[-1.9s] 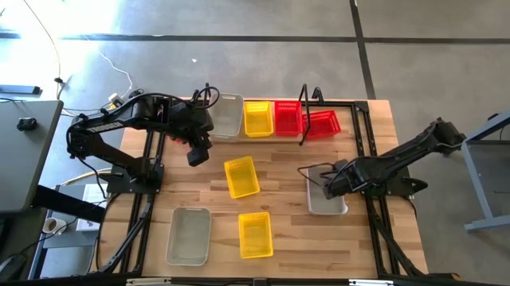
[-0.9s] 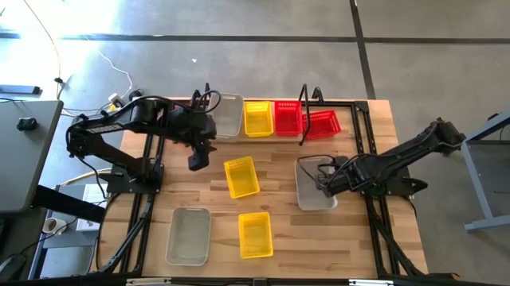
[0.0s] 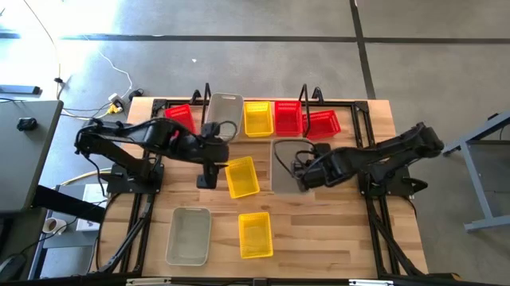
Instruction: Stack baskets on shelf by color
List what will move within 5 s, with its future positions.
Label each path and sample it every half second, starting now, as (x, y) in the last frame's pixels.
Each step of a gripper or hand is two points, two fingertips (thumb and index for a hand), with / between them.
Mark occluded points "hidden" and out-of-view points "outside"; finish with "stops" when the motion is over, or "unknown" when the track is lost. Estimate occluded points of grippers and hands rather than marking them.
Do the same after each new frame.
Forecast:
grey plastic basket: (292, 165) (275, 150) (262, 148) (256, 149) (254, 149) (253, 145) (252, 144) (246, 132) (239, 116) (233, 110) (229, 109)
robot's left gripper: (229, 155)/(228, 166) (243, 169)/(242, 180) (252, 172)/(250, 183) (254, 173)/(252, 183) (251, 171)/(249, 178) (249, 174)/(249, 174) (242, 174)/(242, 174) (235, 156)/(235, 156) (233, 142)/(233, 142) (226, 131)/(226, 131) (218, 128)/(218, 128)
robot's right gripper: (308, 166)/(308, 166) (290, 151)/(290, 151) (277, 147)/(277, 147) (275, 147)/(275, 147) (270, 149)/(270, 149) (269, 147)/(269, 147) (270, 139)/(276, 138) (279, 123)/(285, 122) (282, 96)/(287, 94) (285, 87)/(291, 85) (287, 82)/(293, 80)

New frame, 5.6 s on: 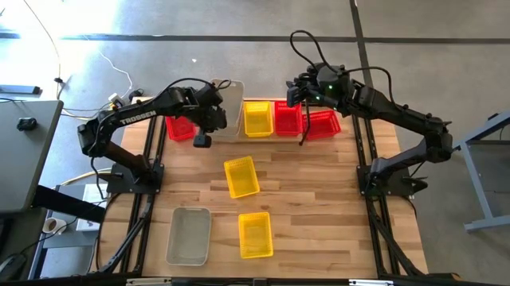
robot's left gripper: (217, 129)/(217, 129) (218, 131)/(218, 131) (220, 129)/(220, 129) (221, 127)/(220, 131) (221, 120)/(221, 128) (226, 106)/(227, 115) (226, 97)/(228, 106) stops
robot's right gripper: (287, 82)/(293, 80) (287, 82)/(293, 80) (287, 83)/(293, 80) (287, 83)/(293, 80) (293, 84)/(299, 82) (308, 85)/(314, 83) (331, 81)/(338, 81) (338, 96)/(344, 96) (343, 116)/(349, 114) (336, 132)/(341, 128) (340, 122)/(346, 119)

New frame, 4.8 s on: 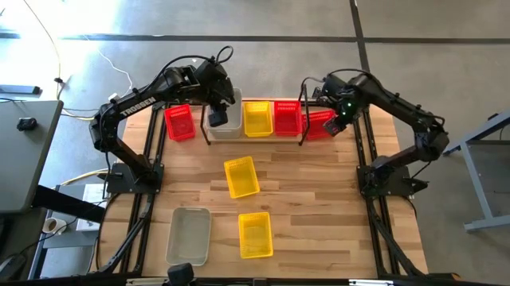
red plastic basket: (321, 125) (321, 125) (321, 125) (321, 125) (322, 122) (322, 118) (326, 112) (336, 105) (341, 94) (328, 98) (307, 122)
robot's left gripper: (226, 97)/(228, 106) (226, 97)/(228, 106) (226, 97)/(228, 106) (226, 97)/(228, 106) (226, 97)/(228, 106) (226, 98)/(228, 106) (226, 98)/(228, 106) (227, 99)/(229, 108) (233, 108)/(234, 117) (240, 124)/(239, 134) (248, 146)/(244, 156)
robot's right gripper: (338, 129)/(343, 125) (340, 118)/(347, 116) (335, 117)/(341, 117) (333, 120)/(339, 120) (334, 123)/(340, 123) (337, 122)/(337, 122) (339, 114)/(339, 114) (353, 112)/(353, 112) (360, 100)/(360, 100) (346, 96)/(346, 96) (319, 118)/(319, 118)

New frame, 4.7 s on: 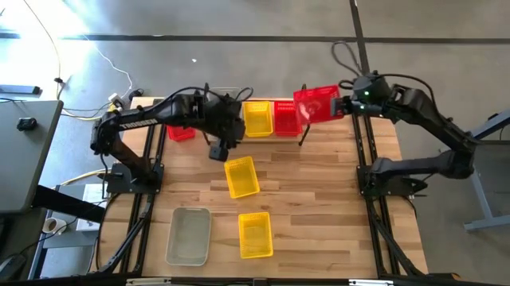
red plastic basket: (318, 104) (300, 134) (284, 155) (278, 162) (278, 163) (277, 162) (277, 147) (278, 124) (281, 111) (288, 113) (288, 114)
robot's left gripper: (243, 133)/(240, 143) (250, 154)/(246, 164) (254, 161)/(250, 171) (259, 169)/(255, 179) (259, 171)/(256, 178) (258, 176)/(258, 176) (257, 166)/(257, 166) (266, 141)/(266, 141) (277, 125)/(277, 125) (283, 127)/(283, 127) (282, 130)/(282, 130)
robot's right gripper: (336, 104)/(336, 104) (312, 128)/(312, 128) (297, 146)/(297, 146) (289, 149)/(289, 149) (289, 151)/(289, 151) (288, 150)/(289, 150) (290, 137)/(295, 134) (303, 113)/(310, 111) (307, 106)/(314, 104) stops

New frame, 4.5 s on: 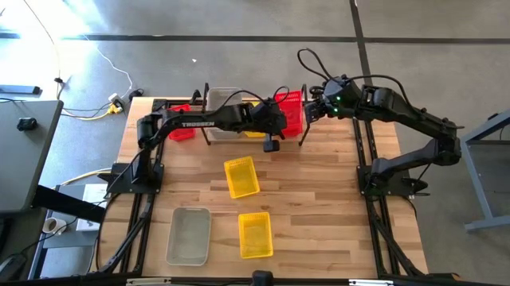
robot's left gripper: (283, 127)/(283, 127) (282, 130)/(282, 130) (282, 129)/(282, 130) (283, 125)/(283, 130) (277, 123)/(277, 129) (258, 152)/(257, 158) (251, 175)/(250, 181) (252, 186)/(252, 193) (246, 190)/(247, 196) (244, 191)/(245, 197) (247, 196)/(247, 197)
robot's right gripper: (308, 105)/(315, 103) (308, 105)/(315, 103) (308, 105)/(315, 103) (308, 105)/(315, 103) (307, 106)/(314, 104) (309, 107)/(316, 105) (313, 113)/(321, 111) (312, 123)/(318, 120) stops

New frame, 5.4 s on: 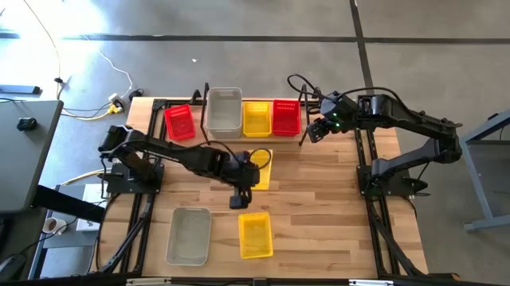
yellow plastic basket: (255, 169) (259, 131) (256, 111) (256, 112) (257, 116) stops
person's hand: outside outside outside outside outside outside (58, 12)/(54, 16) (39, 37)/(35, 42) (24, 55)/(20, 61) (20, 41)/(16, 46) (23, 32)/(19, 37)
robot's left gripper: (254, 186)/(254, 186) (258, 147)/(258, 147) (256, 122)/(256, 122) (258, 127)/(258, 127) (258, 129)/(258, 129) (258, 130)/(258, 131) (257, 128)/(258, 131) (257, 126)/(258, 134) (233, 106)/(238, 113) (195, 105)/(202, 108) (180, 108)/(188, 109)
robot's right gripper: (311, 126)/(318, 123) (312, 124)/(319, 121) (313, 119)/(320, 117) (313, 119)/(320, 117) (313, 120)/(320, 118) (313, 121)/(320, 118) (313, 121)/(320, 118) (313, 121)/(320, 118) (310, 120)/(317, 115) (305, 116)/(311, 109) (308, 111)/(313, 105)

